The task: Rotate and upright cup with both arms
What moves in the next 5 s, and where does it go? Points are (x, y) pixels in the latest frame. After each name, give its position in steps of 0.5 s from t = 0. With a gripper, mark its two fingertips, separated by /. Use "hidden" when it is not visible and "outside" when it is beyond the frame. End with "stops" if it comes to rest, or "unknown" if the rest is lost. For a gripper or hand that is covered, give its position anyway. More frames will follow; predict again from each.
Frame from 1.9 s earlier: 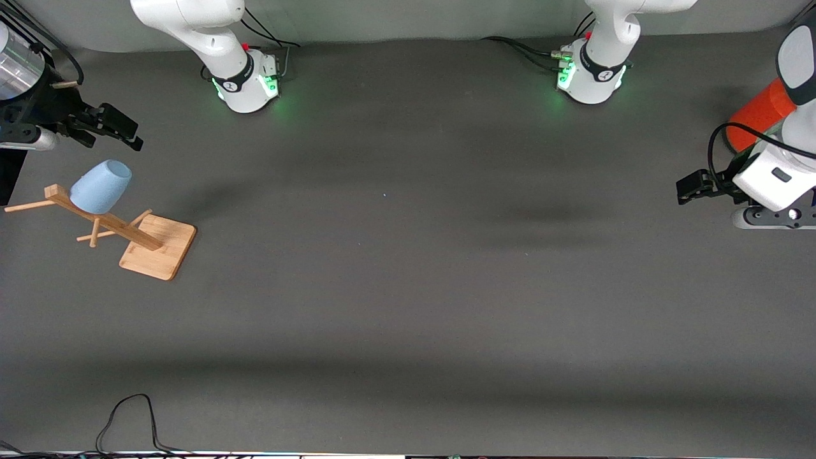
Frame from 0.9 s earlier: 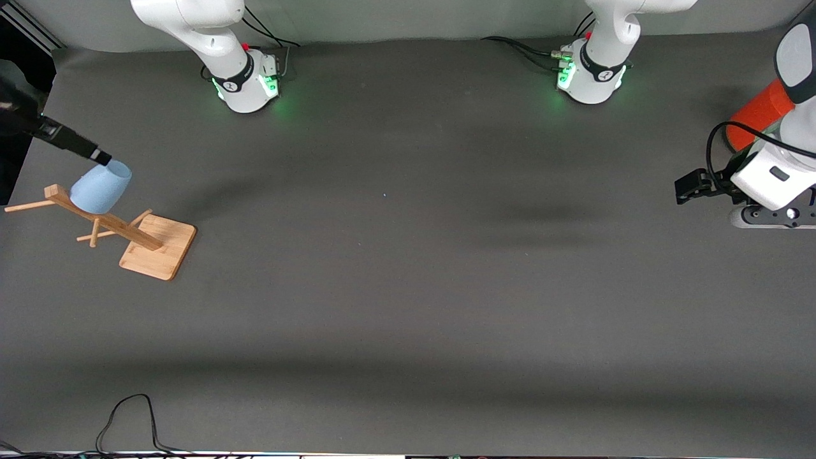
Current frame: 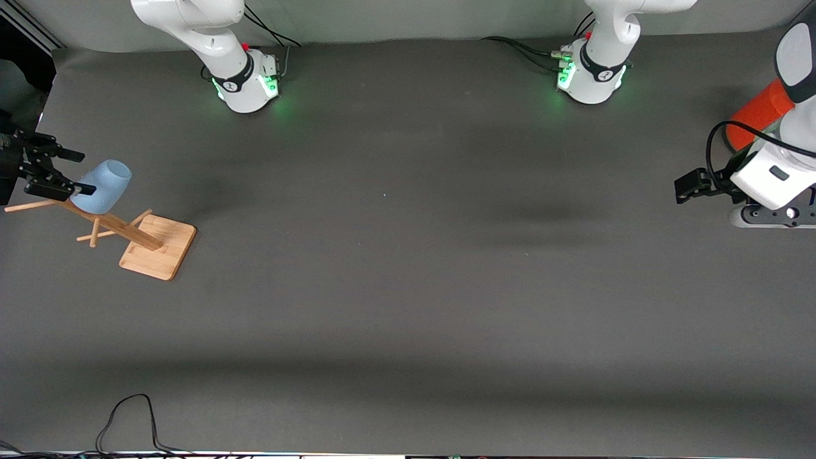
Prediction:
light blue cup: (101, 186) (102, 186) (102, 185) (99, 183) (98, 181) (125, 179) (236, 190) (339, 201) (398, 204) (420, 200) (423, 203)
robot's left gripper: (680, 199)/(732, 200) (680, 199)/(731, 199) (680, 199)/(731, 199) (680, 199)/(731, 199) (680, 199)/(731, 199) (680, 199)/(731, 199) (680, 199)/(731, 199) (680, 199)/(732, 199) (661, 198)/(713, 199) (624, 203)/(675, 204) (597, 228)/(645, 231)
robot's right gripper: (84, 159)/(94, 190) (92, 169)/(102, 200) (100, 175)/(109, 205) (107, 179)/(115, 204) (94, 173)/(102, 197) (117, 170)/(124, 198) (200, 182)/(205, 215) (335, 194)/(344, 224) (387, 199)/(403, 222) (409, 195)/(427, 213) (407, 196)/(429, 213)

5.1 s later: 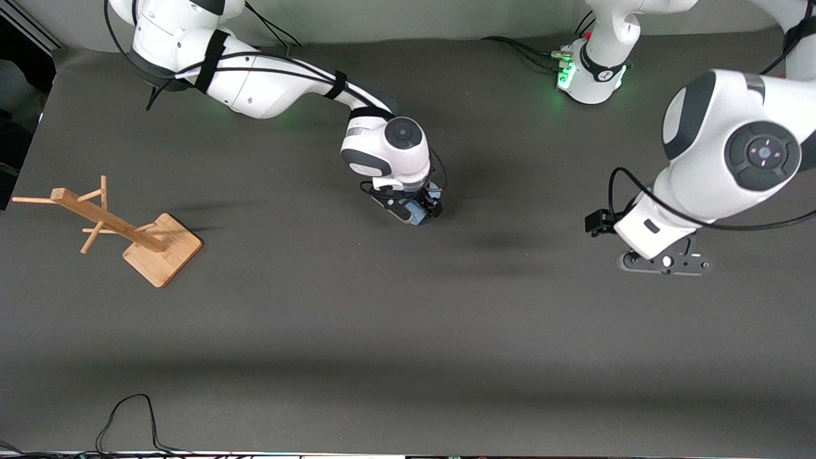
light blue cup: (423, 204) (433, 208) (448, 209) (455, 209) (451, 208) (447, 208) (441, 204) (435, 201) (428, 210) (421, 223) (414, 236)
robot's left gripper: (594, 232)/(643, 235) (559, 240)/(605, 241) (496, 249)/(538, 247) (471, 255)/(507, 243) (453, 244)/(481, 224) (450, 218)/(476, 203) (452, 205)/(459, 201) (451, 202)/(453, 201) (447, 226)/(449, 225) (431, 248)/(433, 248) (427, 241)/(429, 241)
robot's right gripper: (406, 196)/(430, 214) (402, 202)/(428, 221) (345, 224)/(379, 241) (237, 245)/(277, 257) (124, 216)/(170, 217) (107, 191)/(152, 192) (101, 175)/(145, 175) (101, 177)/(145, 177) (100, 181)/(146, 180) (100, 184)/(147, 183) (109, 187)/(157, 185)

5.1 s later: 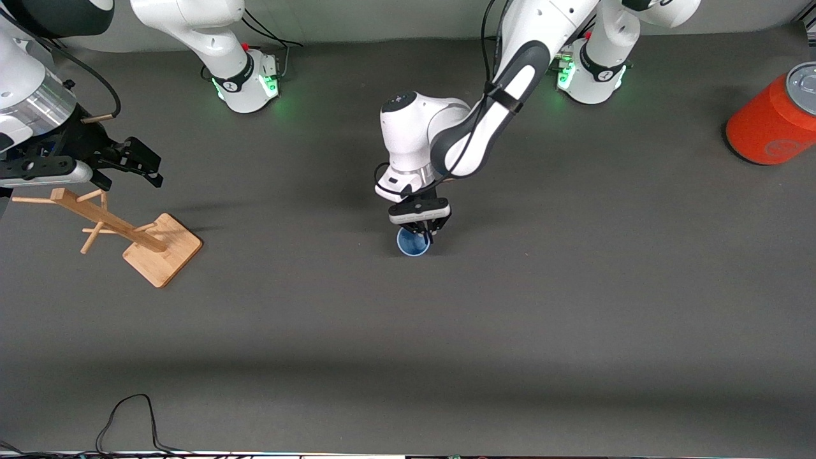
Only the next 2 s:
robot's left gripper: (427, 241)/(430, 241) (422, 237)/(433, 235) (409, 233)/(445, 228) (450, 229)/(493, 223) (542, 217)/(591, 213)
robot's right gripper: (111, 187)/(159, 184) (114, 185)/(162, 182) (110, 182)/(158, 179) (110, 171)/(157, 171) (97, 171)/(144, 172)

